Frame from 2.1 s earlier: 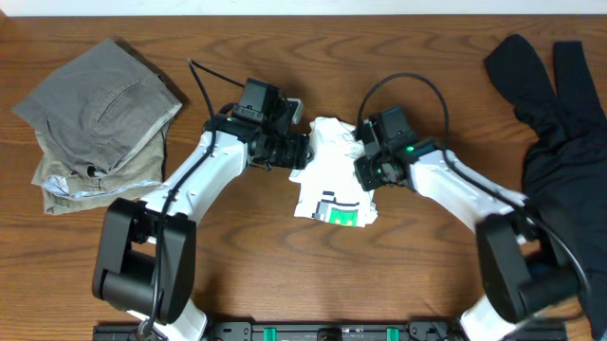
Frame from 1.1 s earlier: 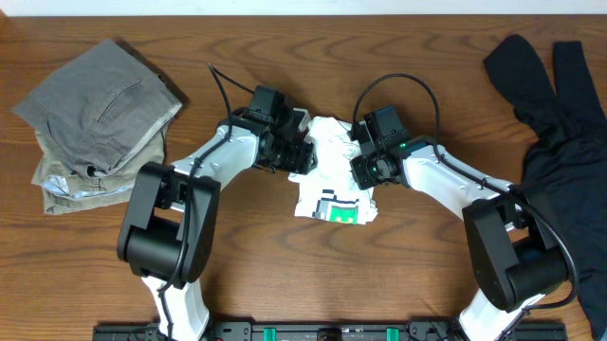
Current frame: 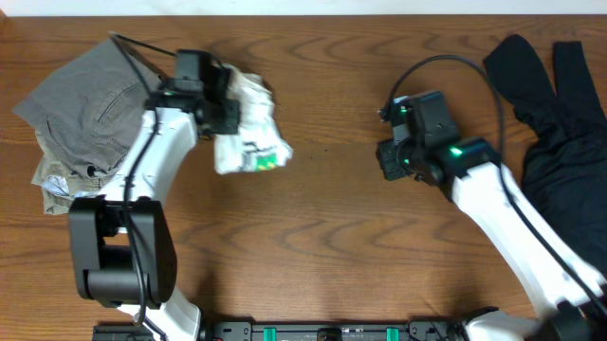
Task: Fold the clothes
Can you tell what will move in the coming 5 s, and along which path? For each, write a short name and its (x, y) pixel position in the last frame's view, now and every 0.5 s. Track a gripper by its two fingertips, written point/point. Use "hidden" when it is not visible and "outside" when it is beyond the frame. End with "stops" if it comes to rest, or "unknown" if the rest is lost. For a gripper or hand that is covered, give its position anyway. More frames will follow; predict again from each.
folded white shirt with green print: (249, 122) (171, 83) (121, 69) (112, 67) (106, 61) (107, 72) (110, 88) (115, 103) (110, 116) (109, 118) (97, 126)
robot's left gripper: (225, 116)/(226, 116) (150, 75)/(151, 75) (89, 64)/(90, 64) (78, 64)/(80, 63) (71, 54)/(72, 54) (64, 43)/(65, 42) (80, 88)/(81, 87) (79, 109)/(92, 97) (48, 78)/(55, 70) (77, 107)/(78, 106) (72, 152)/(79, 141)
robot's right gripper: (379, 154)/(396, 149) (388, 160)/(406, 154) (388, 161)/(407, 156) (388, 161)/(407, 156) (388, 162)/(407, 156) (388, 162)/(407, 156) (387, 163)/(406, 158) (387, 164)/(407, 158) stops

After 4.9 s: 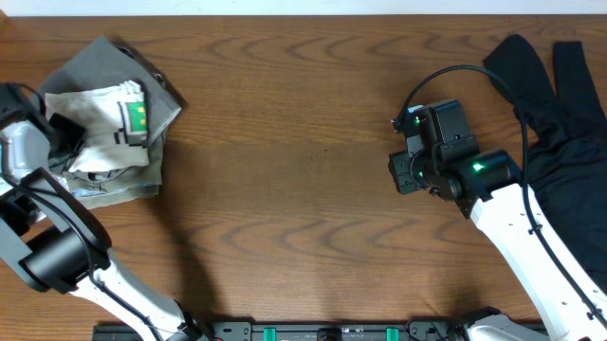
robot's left gripper: (78, 150)/(79, 148) (70, 132)/(79, 118) (73, 74)/(96, 61) (192, 86)/(240, 92) (179, 125)/(230, 127) (163, 162)/(219, 169) (160, 167)/(217, 174) stops
robot's right gripper: (390, 167)/(411, 161) (390, 167)/(411, 161) (374, 160)/(419, 147) (403, 126)/(450, 121) (428, 161)/(481, 161) (445, 210)/(497, 215) (443, 238)/(494, 246) (447, 237)/(498, 245) (467, 217)/(519, 225) (455, 182)/(507, 185) (448, 187)/(498, 191)

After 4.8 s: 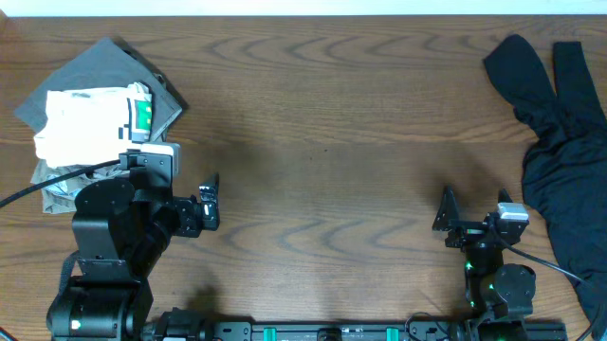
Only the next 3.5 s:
robot's left gripper: (160, 167)/(217, 174) (160, 167)/(217, 174) (160, 167)/(217, 174) (154, 192)/(212, 197) (166, 199)/(219, 203) (174, 189)/(224, 192) stops

